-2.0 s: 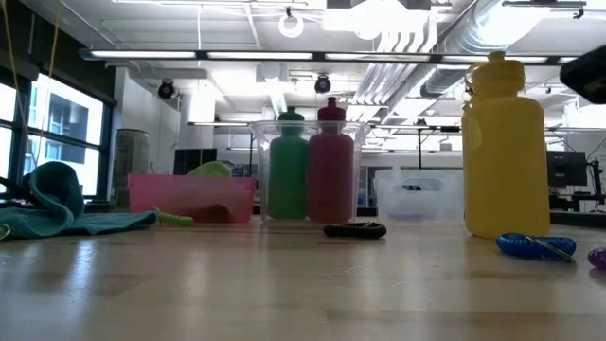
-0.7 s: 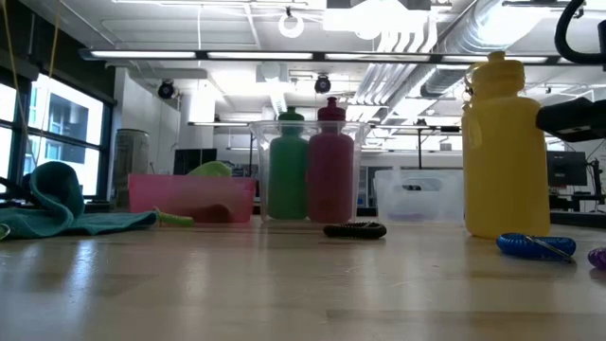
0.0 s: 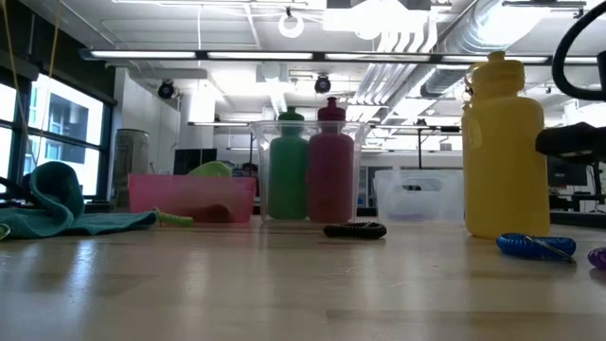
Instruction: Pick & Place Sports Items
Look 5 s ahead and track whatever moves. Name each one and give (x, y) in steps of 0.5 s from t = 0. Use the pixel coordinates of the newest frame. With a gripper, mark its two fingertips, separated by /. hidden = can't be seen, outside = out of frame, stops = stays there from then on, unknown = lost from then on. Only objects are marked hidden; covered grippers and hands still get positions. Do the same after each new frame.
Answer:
red coil keychain: hidden hidden hidden hidden hidden (419, 13) (414, 63) (410, 119) (402, 147) (409, 177) (416, 203)
robot's right gripper: outside outside outside outside outside outside (405, 65)/(405, 66) (403, 118)/(403, 118) (397, 144)/(397, 144) (394, 143)/(399, 144) (407, 110)/(412, 113)

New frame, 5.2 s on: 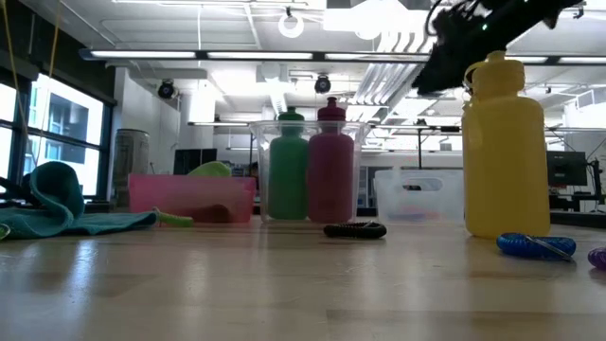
robot's right gripper: (412, 85)/(416, 91) (420, 24)/(418, 36) outside outside outside/(462, 15) outside/(477, 22) outside/(450, 36) (502, 10)/(469, 44) (508, 41)/(473, 68) (515, 60)/(477, 86) (522, 71)/(487, 96)

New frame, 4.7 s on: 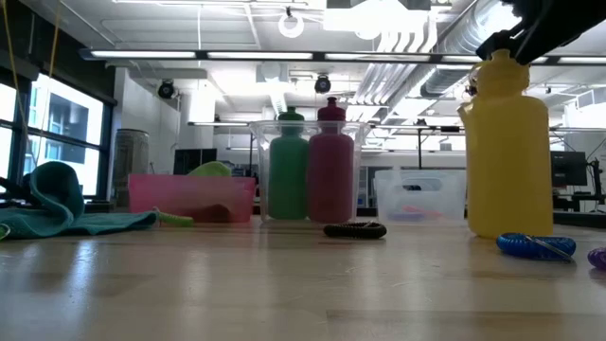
yellow water bottle: (508, 151) (509, 151) (509, 151) (508, 150) (491, 113) (440, 46) (387, 17) (345, 35) (327, 61) (321, 95) (317, 131)
robot's right gripper: (518, 64)/(482, 91) (521, 71)/(486, 96) (514, 83)/(483, 103) (508, 90)/(488, 103) (505, 60)/(485, 78) outside/(440, 2) outside outside/(363, 6) (331, 23)/(339, 35) (334, 53)/(342, 63) (321, 94)/(329, 102)

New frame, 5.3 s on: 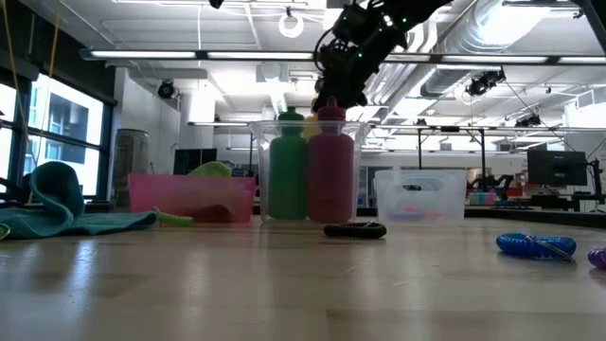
yellow water bottle: (314, 152) (314, 166) (313, 173) stops
robot's right gripper: (316, 110)/(324, 117) (316, 127)/(324, 132) (317, 132)/(326, 137) (317, 127)/(329, 134) (332, 75)/(345, 88) outside/(356, 25) outside outside outside outside (539, 8)/(453, 52)

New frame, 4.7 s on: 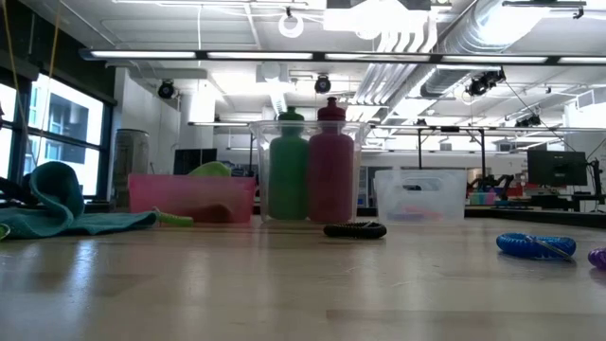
blue coil keychain: (536, 246) (536, 246) (536, 246) (536, 246) (542, 247) (542, 247) (534, 246) (523, 220) (494, 143) (456, 105) (433, 114)
robot's right gripper: outside (594, 58)/(489, 98) outside/(492, 169) (585, 241)/(484, 230) outside/(499, 249) (582, 263)/(500, 254) (531, 258)/(523, 257) (515, 233)/(513, 233) (490, 142)/(490, 142) (448, 103)/(448, 103) (428, 116)/(428, 116)

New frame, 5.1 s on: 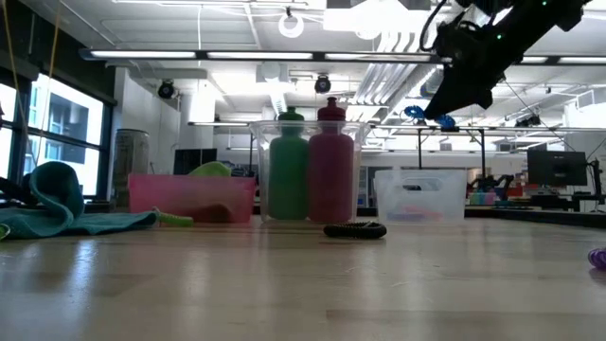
blue coil keychain: (429, 117) (413, 131) (410, 152) (409, 210) stops
robot's left gripper: outside outside outside outside outside outside (111, 29)/outside (73, 89)/(21, 66) (75, 137)/(25, 125) (86, 160)/(41, 150) (46, 217)/outside
robot's right gripper: (425, 117)/(426, 117) (409, 131)/(410, 131) (405, 147)/(408, 148) (400, 133)/(407, 137) (401, 110)/(409, 119) (401, 101)/(410, 113) stops

